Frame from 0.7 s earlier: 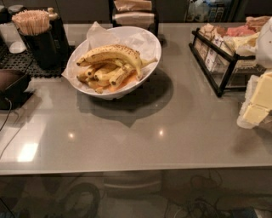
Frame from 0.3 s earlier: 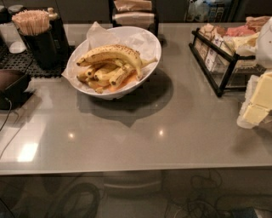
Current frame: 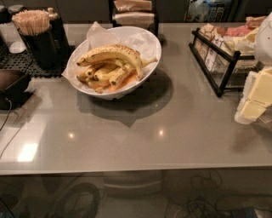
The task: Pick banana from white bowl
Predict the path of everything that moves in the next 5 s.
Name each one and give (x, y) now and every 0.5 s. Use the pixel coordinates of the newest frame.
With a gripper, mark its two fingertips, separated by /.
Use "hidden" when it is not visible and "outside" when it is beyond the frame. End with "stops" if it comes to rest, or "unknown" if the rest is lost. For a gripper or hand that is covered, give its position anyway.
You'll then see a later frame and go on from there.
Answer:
robot gripper: (241, 120)/(244, 61) (201, 90)/(198, 35) (181, 67)/(176, 12) (167, 66)/(166, 16) (150, 65)/(151, 21) (130, 65)/(133, 26) (122, 64)/(126, 33) (122, 56)/(124, 41) (122, 54)/(123, 44) stops

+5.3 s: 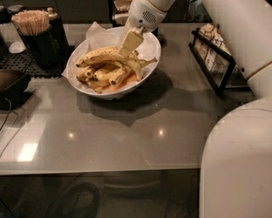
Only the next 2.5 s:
spotted yellow banana: (113, 56) (113, 56) (115, 58) (118, 54) (125, 40) (147, 31)
robot gripper: (121, 56)/(122, 44) (118, 62)/(120, 44) (118, 62)/(119, 47) (122, 55)/(122, 44) (132, 42)/(131, 31) (145, 29)/(143, 17)

